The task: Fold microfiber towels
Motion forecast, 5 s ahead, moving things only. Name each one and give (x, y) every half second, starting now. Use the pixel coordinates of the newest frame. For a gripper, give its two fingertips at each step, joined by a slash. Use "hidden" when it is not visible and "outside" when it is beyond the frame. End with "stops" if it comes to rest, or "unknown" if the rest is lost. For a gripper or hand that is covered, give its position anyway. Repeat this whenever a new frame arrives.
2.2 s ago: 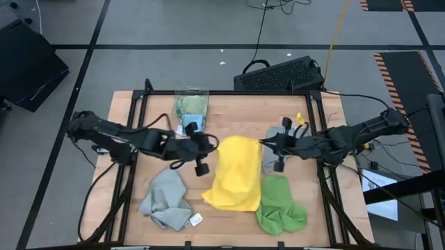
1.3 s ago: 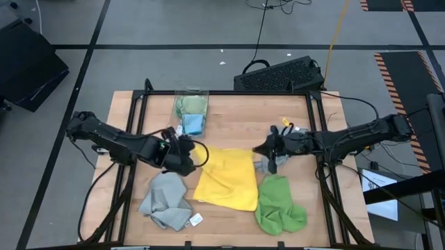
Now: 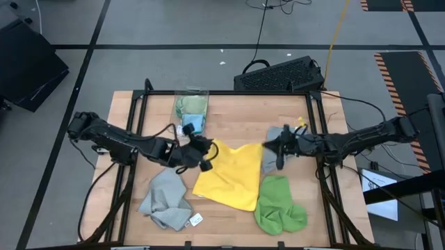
robot's left gripper: (214, 139)/(214, 139) (207, 137)/(207, 137) (214, 132)/(214, 132) (204, 146)/(204, 146) (202, 162)/(202, 163) (202, 167)/(202, 168) (203, 172)/(203, 172) (202, 171)/(202, 171) (202, 173)/(203, 180) (226, 191)/(225, 200) (245, 205)/(243, 218)
robot's right gripper: (262, 145)/(262, 145) (271, 129)/(271, 129) (264, 144)/(264, 144) (260, 163)/(260, 163) (256, 184)/(256, 184) (255, 195)/(255, 195) (256, 199)/(256, 199) (255, 201)/(255, 200) (258, 208)/(257, 202) (255, 213)/(255, 203) (254, 212)/(254, 199)

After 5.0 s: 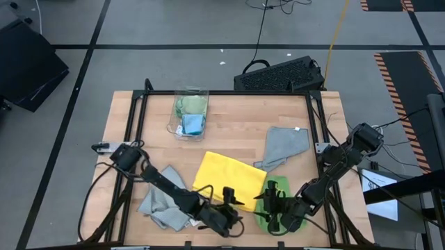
robot's left gripper: (245, 205)/(243, 218) (248, 202)/(247, 215) (252, 202)/(250, 213) (249, 207)/(248, 211) (248, 207)/(248, 207) (246, 202)/(246, 202) (246, 205)/(246, 205) (249, 196)/(250, 210) (247, 199)/(247, 202) (248, 206)/(248, 206) (241, 198)/(241, 198)
robot's right gripper: (254, 212)/(254, 199) (256, 210)/(257, 197) (255, 207)/(256, 194) (255, 207)/(256, 194) (257, 215)/(256, 201) (250, 208)/(250, 196) (248, 199)/(248, 199) (245, 199)/(245, 199) (244, 199)/(244, 199) (256, 201)/(256, 192) (268, 195)/(265, 185)

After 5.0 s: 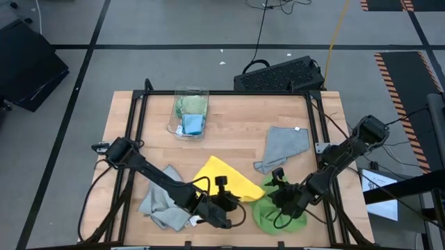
yellow microfiber towel: (222, 181) (221, 181) (220, 181) (222, 181) (229, 171) (242, 145) (236, 172) (234, 178) (232, 176) stops
robot's left gripper: (241, 198)/(241, 198) (235, 191)/(235, 191) (234, 189)/(234, 190) (234, 189)/(234, 190) (238, 175)/(238, 175) (232, 134)/(232, 134) (225, 174)/(225, 175) (221, 177)/(221, 177) (218, 162)/(218, 163) (218, 160)/(218, 161) (224, 153)/(227, 158)
robot's right gripper: (268, 195)/(265, 185) (264, 196)/(262, 186) (262, 196)/(259, 187) (258, 194)/(257, 189) (263, 177)/(263, 177) (267, 134)/(267, 134) (263, 181)/(262, 180) (253, 177)/(253, 176) (249, 165)/(249, 165) (249, 163)/(249, 161) (251, 163)/(251, 155)

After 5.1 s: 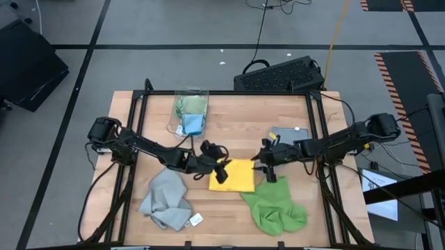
bright green microfiber towel: (275, 206) (275, 206) (275, 206) (275, 206) (275, 206) (275, 206) (275, 206) (275, 206) (274, 207) (273, 211) (274, 217)
robot's left gripper: (229, 156)/(231, 161) (223, 166)/(224, 168) (228, 167)/(229, 170) (222, 183)/(223, 191) (241, 184)/(241, 195) (252, 187)/(251, 198) (252, 182)/(252, 192) (251, 184)/(251, 187) (249, 185)/(249, 186) (248, 180)/(248, 181) (247, 180)/(247, 183)
robot's right gripper: (251, 168)/(251, 160) (243, 173)/(243, 171) (241, 171)/(241, 170) (248, 177)/(248, 175) (256, 183)/(256, 179) (261, 183)/(261, 179) (266, 180)/(266, 176) (265, 178)/(265, 174) (257, 180)/(257, 171) (257, 195)/(257, 191) (265, 200)/(265, 200)

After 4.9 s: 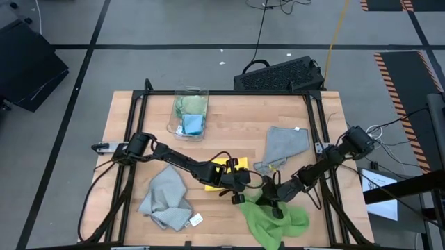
yellow microfiber towel: (227, 174) (226, 177) (225, 181) (225, 182) (225, 183) (224, 184) (227, 182) (236, 166) (243, 155) (240, 168) (236, 178)
bright green microfiber towel: (273, 217) (275, 214) (277, 211) stops
robot's left gripper: (247, 180)/(247, 183) (247, 182)/(247, 185) (243, 191)/(243, 192) (241, 195)/(241, 195) (241, 196)/(241, 196) (239, 195)/(239, 195) (238, 192)/(238, 192) (238, 171)/(238, 171) (238, 147)/(238, 148) (236, 177)/(236, 178) (232, 189)/(232, 190)
robot's right gripper: (263, 199)/(263, 199) (268, 202)/(268, 201) (263, 187)/(261, 177) (250, 194)/(244, 181) (242, 189)/(237, 177) (244, 184)/(242, 178) (245, 183)/(245, 183) (254, 164)/(254, 164) (256, 141)/(256, 141) (260, 169)/(260, 169) (260, 187)/(260, 186)

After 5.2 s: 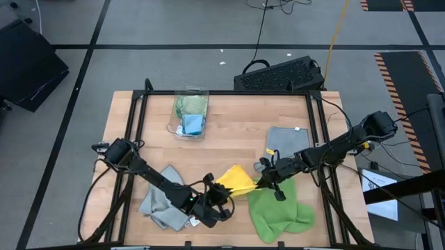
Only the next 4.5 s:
yellow microfiber towel: (235, 182) (236, 185) (230, 184) (228, 181) (228, 178) stops
robot's left gripper: (230, 192)/(231, 192) (228, 197)/(228, 197) (217, 193)/(217, 194) (213, 180)/(214, 181) (212, 170)/(215, 173) (219, 165)/(224, 171) (214, 173)/(218, 176) (225, 173)/(228, 179) (226, 179)/(229, 194) (221, 177)/(223, 187)
robot's right gripper: (259, 188)/(259, 188) (257, 193)/(257, 193) (247, 195)/(247, 195) (240, 178)/(240, 178) (238, 170)/(238, 166) (240, 177)/(239, 169) (233, 175)/(233, 175) (234, 176)/(233, 175) (256, 169)/(256, 168) (261, 164)/(261, 162)

